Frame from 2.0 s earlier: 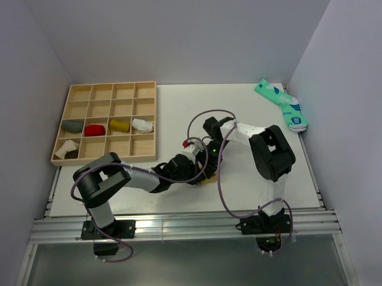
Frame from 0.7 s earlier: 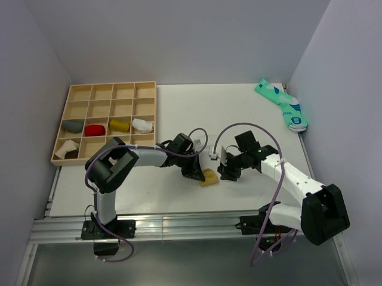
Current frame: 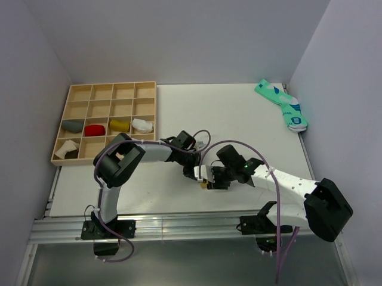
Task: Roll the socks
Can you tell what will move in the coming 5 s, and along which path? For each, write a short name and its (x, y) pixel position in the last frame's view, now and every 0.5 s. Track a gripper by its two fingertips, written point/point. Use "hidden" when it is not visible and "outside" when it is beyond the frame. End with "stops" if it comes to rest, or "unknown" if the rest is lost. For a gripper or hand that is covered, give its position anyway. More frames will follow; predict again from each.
mustard yellow sock: (207, 180) (206, 180) (206, 180) (209, 177) (211, 177) (214, 178) stops
robot's left gripper: (205, 182)/(205, 182) (205, 182)/(205, 182) (201, 181)/(203, 180) (194, 174)/(197, 174) (198, 169)/(203, 171) (208, 173)/(212, 176) (209, 176)/(212, 179) (211, 177)/(212, 178) stops
robot's right gripper: (212, 187)/(211, 178) (211, 186)/(211, 183) (211, 184)/(211, 183) (213, 180)/(213, 180) (214, 180)/(214, 180) (214, 182)/(215, 181) (215, 181)/(215, 181) (215, 181)/(215, 180) (217, 178)/(218, 176) (225, 171)/(226, 167) (229, 172)/(231, 165)

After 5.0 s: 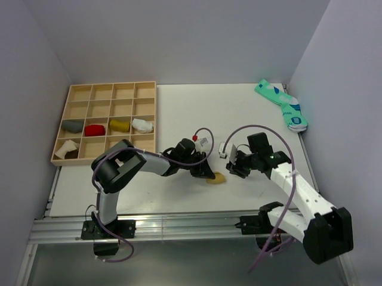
mustard yellow sock: (215, 178) (213, 181) (212, 183) hidden hidden hidden hidden (202, 177) (206, 176) (205, 172) (203, 165)
robot's left gripper: (214, 178)/(214, 178) (211, 182)/(211, 182) (210, 183)/(211, 183) (210, 183)/(210, 182) (208, 182)/(209, 182) (196, 175)/(199, 173) (185, 181)/(189, 179) (198, 183)/(201, 181) (203, 182)/(205, 179) (202, 177)/(204, 173) (200, 167)/(203, 162)
robot's right gripper: (229, 172)/(231, 165) (220, 188)/(219, 179) (216, 188)/(215, 179) (214, 191)/(213, 182) (211, 186)/(211, 182) (207, 185)/(207, 181) (203, 183)/(203, 179) (204, 181)/(204, 179) (207, 181)/(208, 179) (206, 176)/(206, 174) (203, 167)/(204, 165)

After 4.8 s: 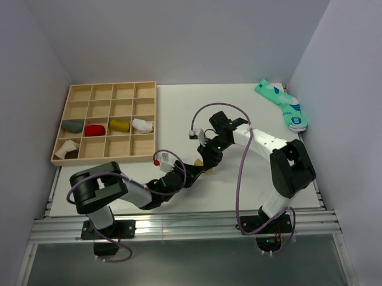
mustard yellow sock: (204, 166) (202, 161) (200, 156) (200, 155) (199, 156) (199, 156) (199, 156) (199, 157) (193, 152) (146, 135) (103, 137)
robot's left gripper: (201, 170)/(203, 166) (199, 163)/(201, 158) (198, 162)/(200, 156) (197, 161)/(199, 155) (194, 159)/(196, 153) (197, 159)/(198, 153) (197, 156)/(198, 152) (197, 156)/(198, 153) (193, 151)/(194, 149) (144, 134)/(145, 132) (100, 140)/(100, 138)
robot's right gripper: (204, 169)/(205, 167) (203, 161)/(204, 159) (202, 159)/(203, 156) (201, 158)/(202, 155) (199, 160)/(200, 157) (199, 161)/(200, 158) (198, 161)/(199, 158) (199, 162)/(200, 159) (201, 167)/(204, 157) (214, 160)/(219, 150) (217, 155)/(221, 146)

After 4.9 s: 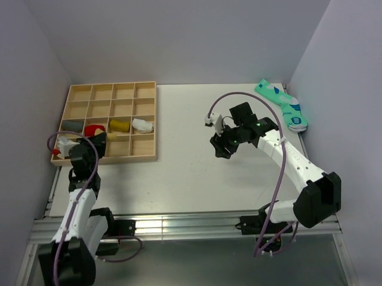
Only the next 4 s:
mustard yellow sock: (106, 135) (96, 140) (95, 144) (95, 146) (95, 146) (94, 145) stops
robot's left gripper: (104, 136)/(104, 133) (92, 142)/(92, 139) (94, 143)/(94, 140) (93, 147)/(94, 144) (93, 147)/(94, 143) (90, 151)/(92, 142) (89, 152)/(91, 141) (94, 138)/(99, 127) (170, 127)/(180, 124)
robot's right gripper: (216, 155)/(220, 146) (218, 154)/(222, 145) (217, 154)/(220, 145) (217, 154)/(220, 145) (217, 153)/(221, 146) (218, 154)/(221, 146) (218, 153)/(221, 146) (218, 152)/(222, 145) (228, 142)/(236, 133)

